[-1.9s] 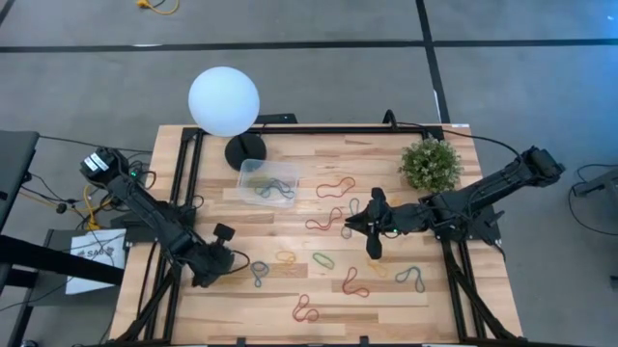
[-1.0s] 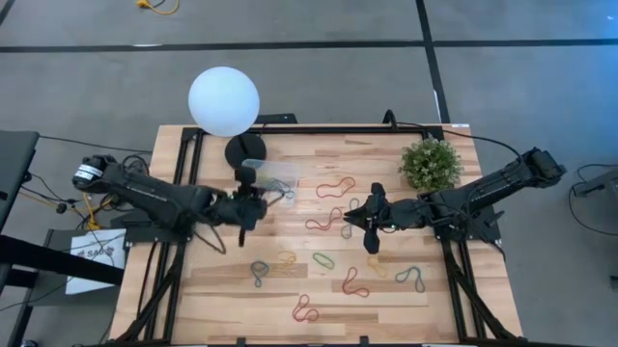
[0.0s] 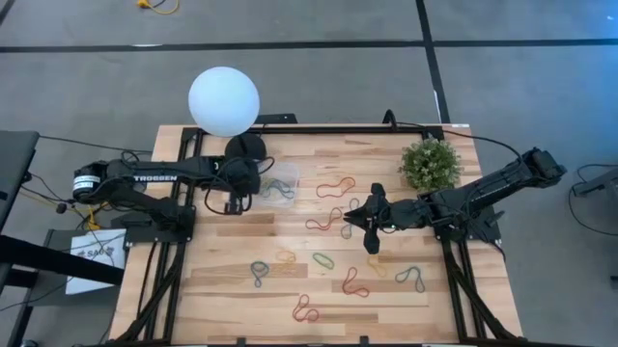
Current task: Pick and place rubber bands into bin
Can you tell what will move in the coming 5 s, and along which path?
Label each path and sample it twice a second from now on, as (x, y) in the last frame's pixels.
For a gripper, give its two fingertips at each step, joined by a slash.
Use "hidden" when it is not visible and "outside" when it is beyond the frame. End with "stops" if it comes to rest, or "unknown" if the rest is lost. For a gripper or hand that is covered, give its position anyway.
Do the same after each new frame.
clear plastic bin: (267, 183) (267, 183) (267, 183) (267, 183) (266, 182) (260, 190) (258, 195) stops
robot's left gripper: (250, 188)/(250, 188) (251, 188)/(251, 188) (254, 188)/(254, 188) (255, 192)/(255, 192) (254, 190)/(254, 191) (249, 200)/(249, 205) (249, 201)/(248, 206) (239, 202)/(238, 207) (262, 250)/(261, 253) (259, 256)/(258, 260) (255, 261)/(254, 265)

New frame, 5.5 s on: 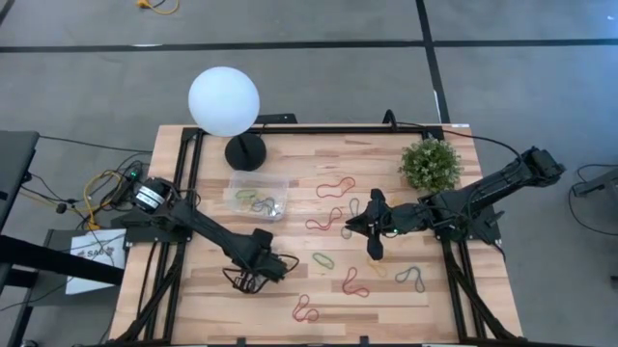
robot's left gripper: (253, 260)/(253, 261) (243, 217)/(243, 217) (250, 185)/(250, 185) (261, 186)/(261, 186) (267, 194)/(267, 194) (271, 193)/(271, 193) (269, 191)/(268, 197) (263, 189)/(263, 195) (250, 207)/(250, 213) (233, 230)/(234, 236) (237, 233)/(237, 239)

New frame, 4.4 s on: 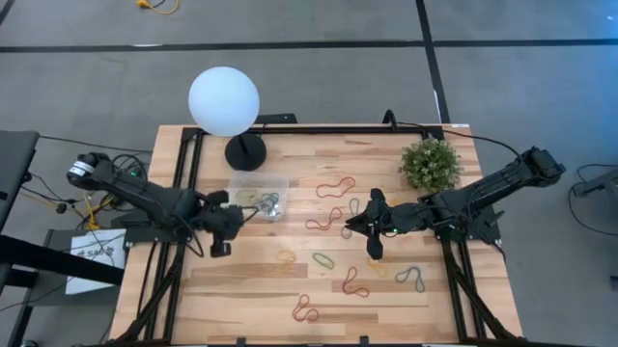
robot's left gripper: (233, 226)/(234, 232) (237, 233)/(237, 239) (239, 228)/(239, 234) (239, 228)/(239, 234) (239, 228)/(239, 234) (239, 228)/(239, 234) (239, 228)/(239, 234) (222, 225)/(223, 231) stops
robot's right gripper: (345, 226)/(346, 223) (345, 219)/(345, 216) (379, 218)/(381, 216) (389, 215)/(392, 214) (387, 216)/(389, 215) (385, 215)/(387, 213) (384, 215)/(384, 215) (351, 214)/(351, 214) (288, 182)/(288, 182) (270, 177)/(270, 177) (268, 187)/(268, 187)

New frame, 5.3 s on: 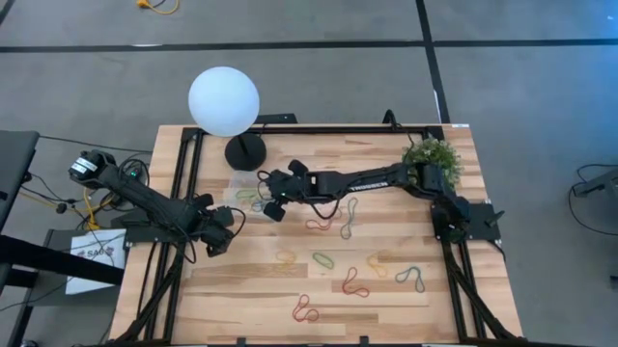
blue rubber band: (411, 279) (411, 279) (411, 279) (411, 279) (411, 279) hidden hidden (411, 279) (383, 257) (330, 214) (282, 187)
robot's right gripper: (271, 188)/(272, 187) (272, 190)/(274, 186) (314, 221)/(315, 217) (356, 235)/(356, 231) (392, 260)/(393, 257) (415, 274)/(417, 270) (413, 273)/(414, 270) (408, 266)/(410, 264) (392, 257)/(392, 257) (338, 214)/(338, 214) (279, 185)/(279, 185)

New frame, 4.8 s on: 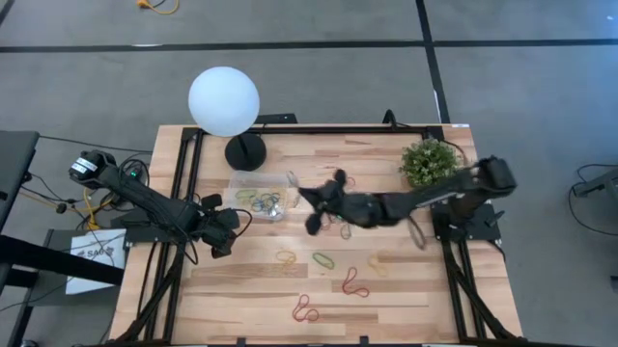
blue rubber band: (294, 181) (264, 195) (267, 198) (270, 199) stops
red rubber band: (354, 283) (354, 283) (354, 283) (354, 283) (354, 283) (354, 283) (354, 283) (354, 283) (354, 283) (354, 283) (332, 254)
robot's right gripper: (298, 191)/(298, 191) (264, 191)/(264, 191) (268, 197)/(268, 197) (271, 199)/(273, 195) (287, 205)/(288, 200) (350, 234)/(351, 229) (361, 294)/(362, 289) (354, 295)/(355, 290) (353, 296)/(354, 291) (352, 298)/(352, 293) (339, 276)/(339, 276)

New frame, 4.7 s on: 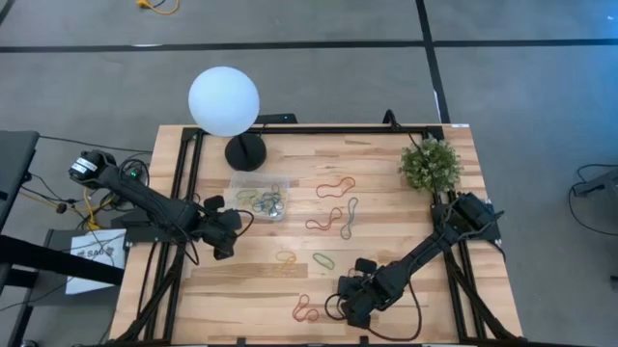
red rubber band: (354, 283) (317, 234) (279, 185) (277, 190) (275, 194) stops
robot's right gripper: (349, 294)/(350, 289) (323, 258)/(323, 258) (279, 181)/(279, 181) (271, 181)/(271, 181) (273, 191)/(274, 188) (273, 200)/(275, 193) (343, 235)/(345, 228) (376, 262)/(378, 255) (374, 260)/(376, 254) (371, 254)/(371, 254) (322, 208)/(322, 208)

